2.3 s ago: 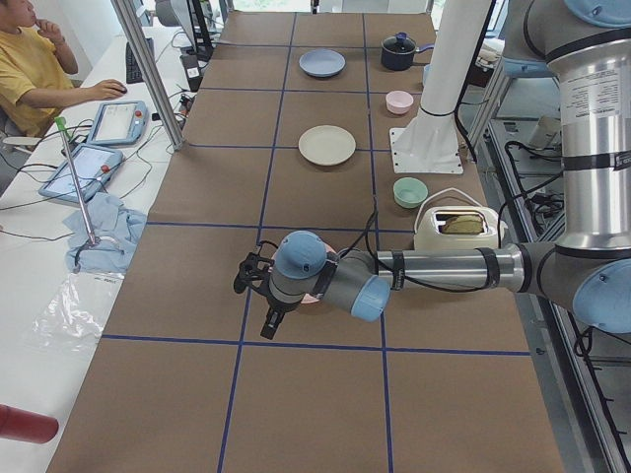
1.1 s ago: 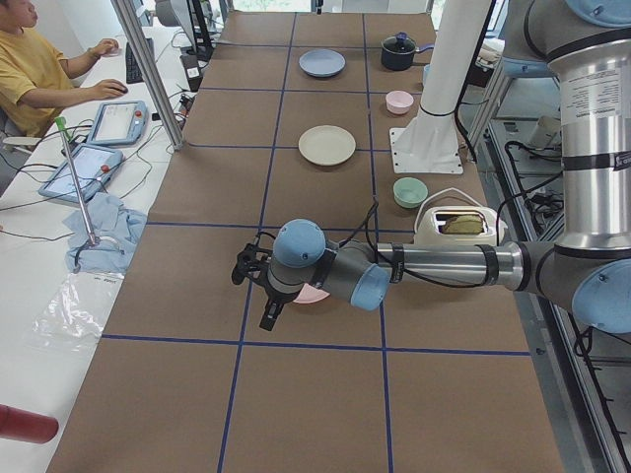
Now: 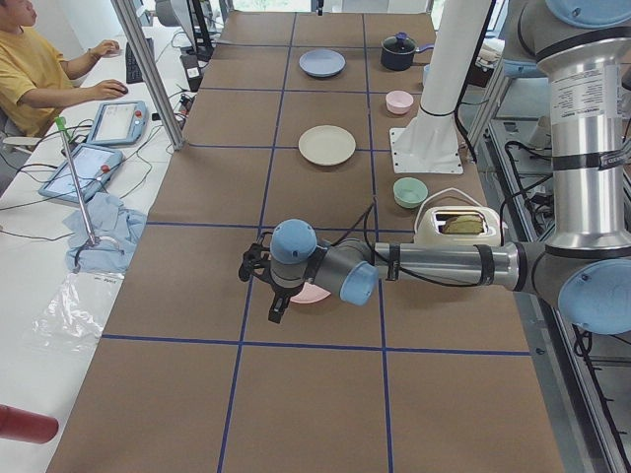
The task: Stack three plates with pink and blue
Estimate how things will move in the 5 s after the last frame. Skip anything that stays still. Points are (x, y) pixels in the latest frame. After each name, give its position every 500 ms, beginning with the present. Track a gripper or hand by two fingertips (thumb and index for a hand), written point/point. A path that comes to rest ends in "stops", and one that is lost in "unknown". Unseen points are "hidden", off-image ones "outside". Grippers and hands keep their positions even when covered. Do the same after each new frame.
pink plate: (306, 270) (306, 270) (306, 270) (306, 270) (306, 270) (306, 267) (306, 242) (312, 212) (324, 174) (336, 136) (334, 134)
hand on the left: (112, 54)/(119, 49) (113, 54)/(120, 50) (113, 54)/(121, 50) (113, 54)/(121, 50) (113, 54)/(121, 50) (114, 54)/(122, 50) (116, 55)/(125, 50) (118, 54)/(127, 48) (121, 50)/(130, 45) stops
hand on the right: (114, 85)/(127, 90) (114, 85)/(127, 90) (114, 85)/(127, 90) (114, 85)/(127, 90) (114, 85)/(127, 90) (114, 85)/(127, 89) (112, 83)/(122, 82) (113, 78)/(122, 74) (119, 67)/(128, 64) (125, 56)/(133, 54) (127, 55)/(135, 53)
robot's left gripper: (278, 314)/(291, 284) (290, 305)/(301, 277) (295, 311)/(308, 283) (302, 316)/(312, 289) (305, 312)/(314, 285) (307, 309)/(312, 290) (306, 285)/(306, 283) (306, 233)/(306, 232) (323, 174)/(323, 173) (339, 157)/(339, 156) (336, 154)/(336, 153)
robot's right gripper: (322, 15)/(321, 10) (321, 16)/(321, 11) (322, 17)/(321, 12) (322, 18)/(321, 13) (322, 19)/(321, 14) (322, 19)/(321, 15) (322, 19)/(321, 15) (322, 20)/(322, 16) (323, 25)/(322, 21) (324, 29)/(322, 24) (324, 30)/(322, 25)

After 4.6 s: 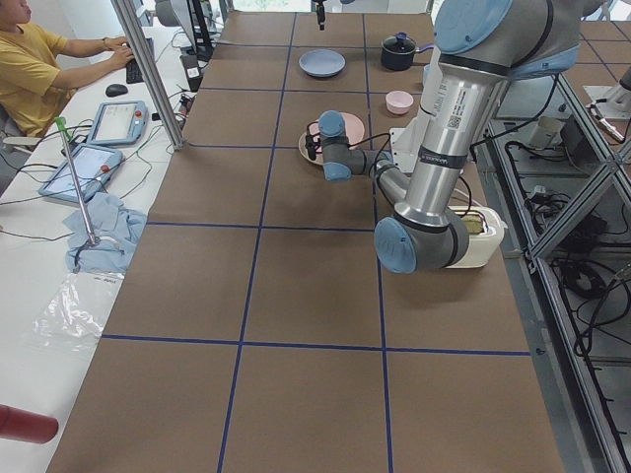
pink plate: (337, 130) (333, 135) (330, 139) stops
robot's left gripper: (339, 156)/(339, 155) (335, 154)/(335, 153) (332, 154)/(332, 153) (331, 156)/(331, 145) (329, 151)/(328, 128) (328, 147)/(327, 124) stops
robot's right gripper: (324, 29)/(322, 24) (324, 30)/(322, 25) (324, 31)/(322, 26) (325, 31)/(322, 26) (326, 34)/(323, 29) (325, 40)/(322, 34) (319, 50)/(318, 43) (320, 54)/(318, 48) stops

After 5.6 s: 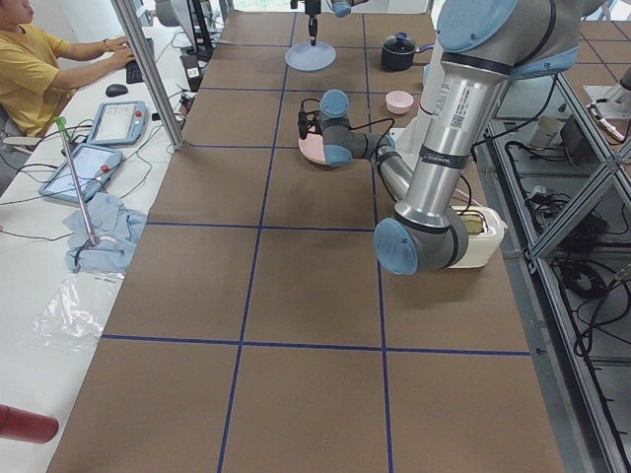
blue plate: (311, 56) (315, 80) (318, 104) (325, 116) (331, 127) (331, 133) (329, 137) stops
hand on the right: (127, 55)/(136, 54) (128, 57)/(137, 57) (128, 58)/(137, 59) (123, 69)/(133, 72) (117, 81)/(128, 85) stops
robot's left gripper: (326, 151)/(325, 128) (320, 161)/(320, 138) (305, 172)/(307, 148) (295, 178)/(298, 153) (294, 180)/(297, 155) (294, 181)/(297, 156) (294, 185)/(297, 160) (287, 210)/(295, 186) (273, 247)/(289, 223) (259, 284)/(278, 258) (257, 289)/(277, 264)
robot's right gripper: (316, 45)/(316, 45) (318, 64)/(318, 64) (329, 93)/(330, 93) (339, 110)/(339, 110) (343, 115)/(343, 115) (342, 116)/(343, 115) (332, 109)/(340, 105) (319, 84)/(326, 79) (316, 44)/(318, 36) (316, 16)/(316, 8) (317, 14)/(316, 7)

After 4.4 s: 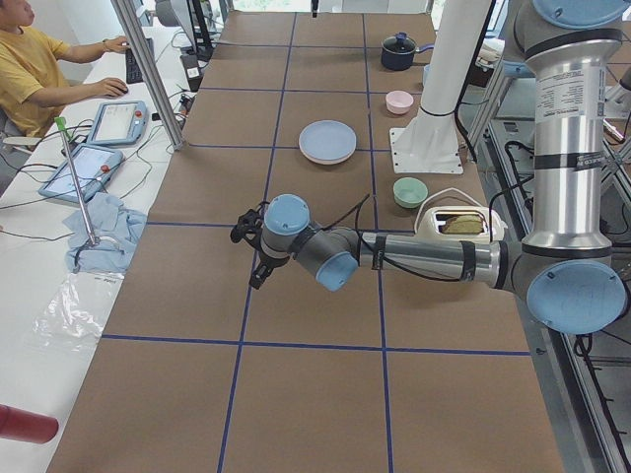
hand on the left: (122, 49)/(131, 45) (122, 49)/(131, 45) (122, 49)/(131, 45) (122, 49)/(131, 45) (104, 56)/(112, 55) (72, 66)/(80, 71) (69, 70)/(75, 79) (68, 68)/(72, 78) (68, 67)/(71, 76) (69, 69)/(73, 77) (71, 75)/(76, 81)
hand on the right: (115, 84)/(128, 89) (115, 84)/(128, 89) (114, 83)/(126, 85) (112, 83)/(124, 81) (94, 74)/(104, 75) (64, 58)/(70, 65) (58, 55)/(69, 65) (61, 55)/(72, 63) (61, 56)/(72, 63) (58, 63)/(69, 69) (56, 75)/(66, 80)

